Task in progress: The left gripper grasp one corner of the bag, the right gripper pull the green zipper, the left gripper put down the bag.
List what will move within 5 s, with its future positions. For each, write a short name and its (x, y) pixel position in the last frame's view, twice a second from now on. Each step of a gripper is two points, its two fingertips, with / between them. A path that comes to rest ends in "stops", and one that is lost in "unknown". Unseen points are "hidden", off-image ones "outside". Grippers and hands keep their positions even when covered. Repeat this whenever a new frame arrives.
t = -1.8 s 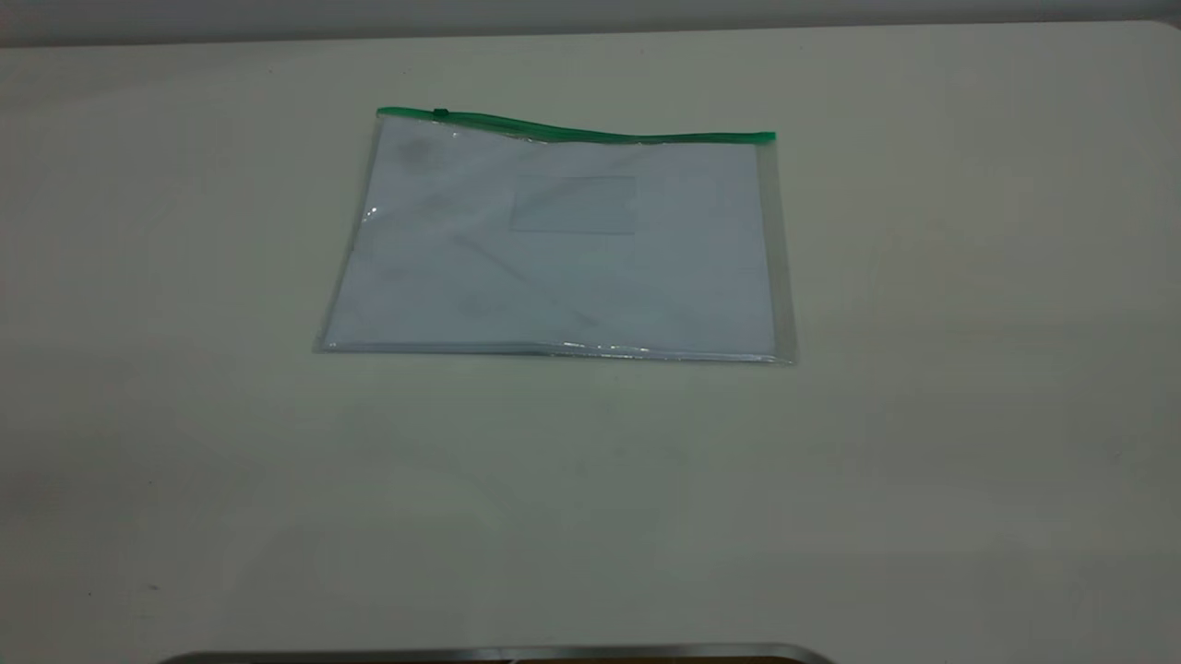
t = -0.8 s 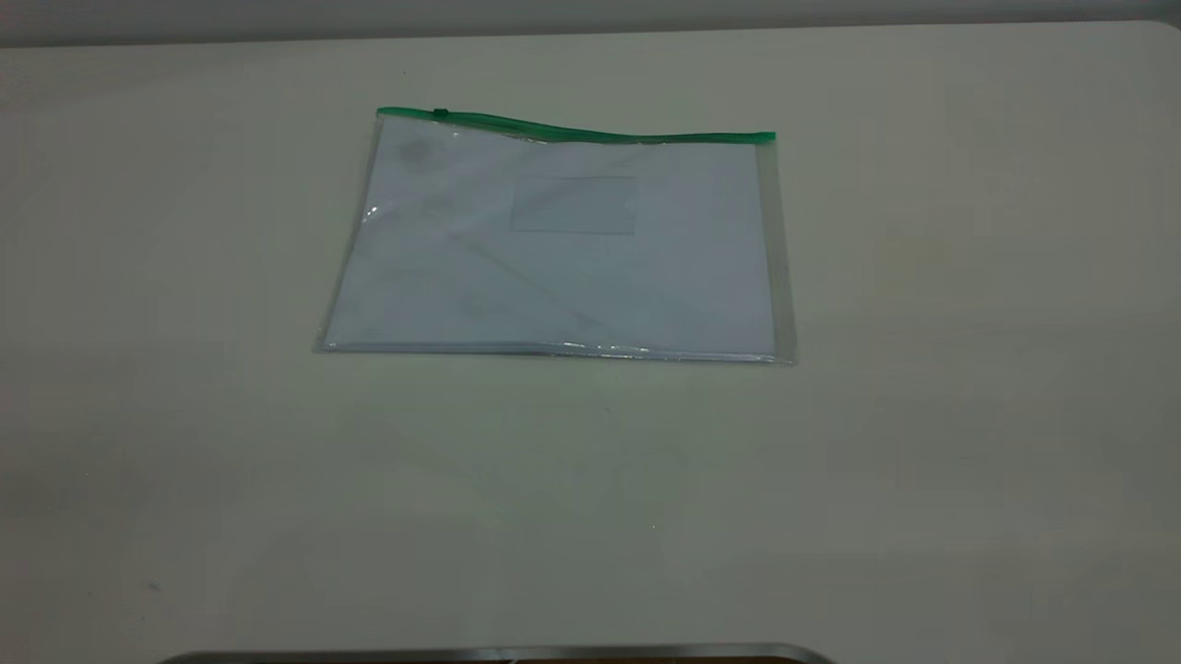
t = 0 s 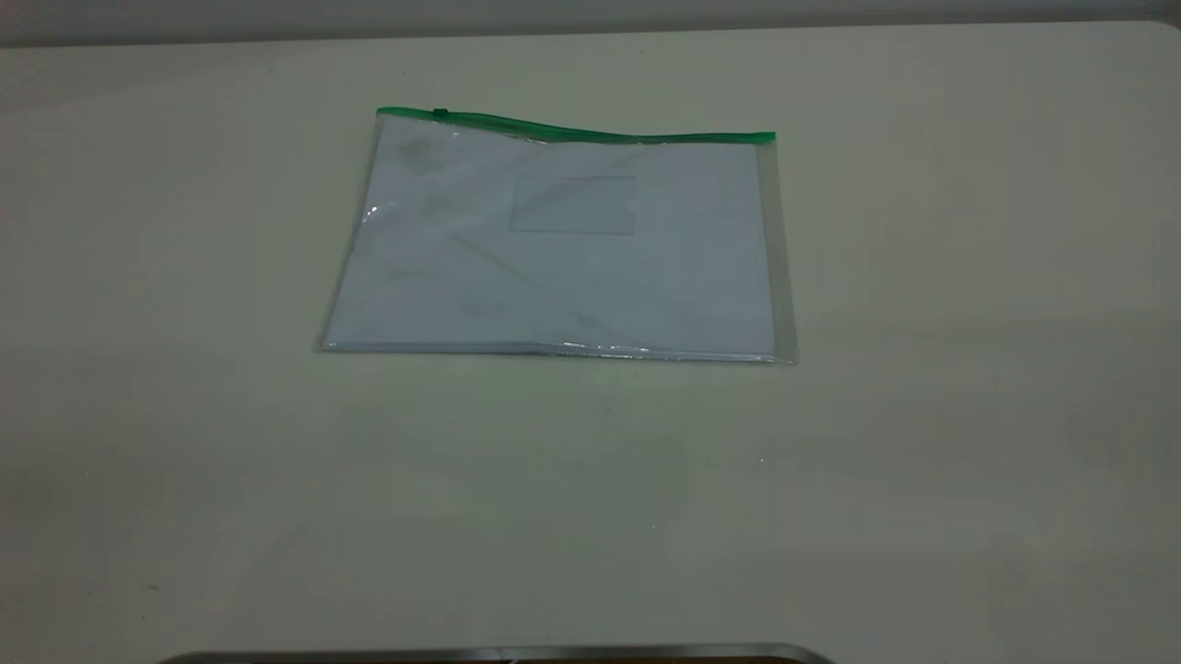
clear document bag with green zipper: (563, 242) (563, 242) (563, 242) (563, 242) (563, 242) (563, 242) (563, 242) (563, 242) (566, 241) (567, 255) (575, 323)
robot's left gripper: outside outside outside outside (225, 43)/(283, 27) (307, 120)/(352, 109) (352, 150)/(392, 136) (383, 162)/(420, 146) (417, 149)/(435, 143) (444, 145)/(446, 147) (469, 175)/(468, 178)
robot's right gripper: outside outside outside outside outside outside outside outside outside outside (1062, 102)/(1137, 68)

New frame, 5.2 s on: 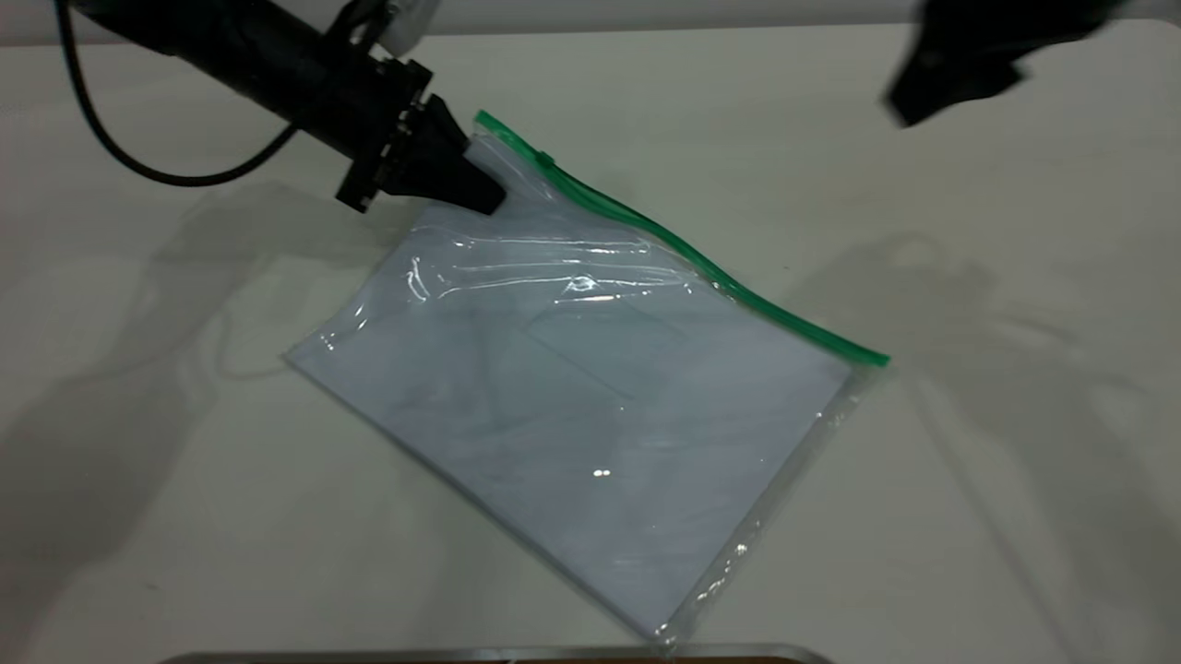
clear document bag with green zipper: (583, 374) (618, 377) (659, 382) (669, 387) (670, 387) (669, 387) (666, 378) (660, 347) (667, 327) (675, 308) (668, 298)
robot's left gripper: (504, 199)/(503, 203) (564, 167)/(562, 172) (632, 176)/(630, 181) (648, 181)/(646, 187) (648, 181)/(646, 186) (648, 182)/(646, 187) (640, 170)/(639, 174) (628, 141)/(627, 145) (627, 122)/(626, 127) (579, 116)/(578, 120) (560, 136)/(559, 140)
robot's right gripper: (894, 111)/(953, 72) (717, 178)/(761, 133) (669, 165)/(713, 124) (635, 194)/(677, 156) (649, 200)/(679, 174) (668, 183)/(672, 179) (669, 178)/(671, 176) (698, 161)/(700, 160) (745, 185)/(748, 184) (829, 220)/(832, 218) (869, 217)/(872, 217)

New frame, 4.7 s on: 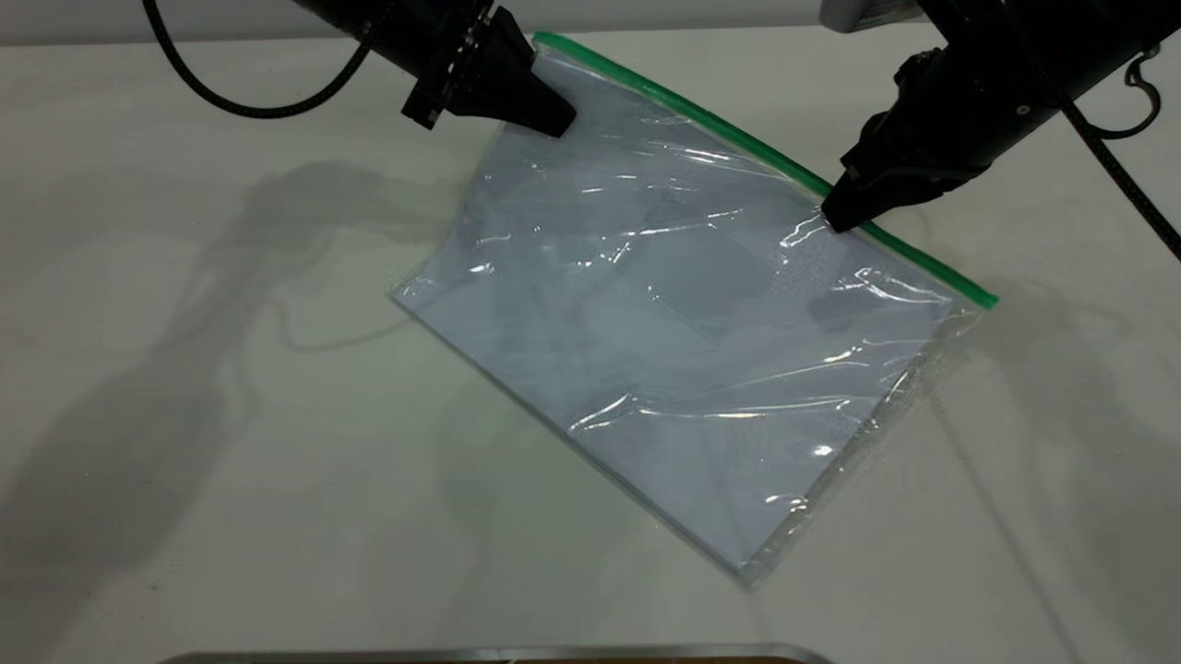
clear document bag with green zipper: (677, 301) (662, 297) (648, 293) (632, 305) (616, 316) stops
robot's left gripper: (573, 121)/(572, 125) (551, 135)/(550, 138) (499, 147)/(498, 150) (478, 158)/(476, 170) (433, 78)/(451, 107) outside outside outside outside outside outside
robot's right gripper: (838, 220)/(841, 219) (893, 222)/(896, 221) (926, 227)/(929, 226) (946, 219)/(967, 213) (950, 45)/(1007, 28) outside outside outside outside outside outside

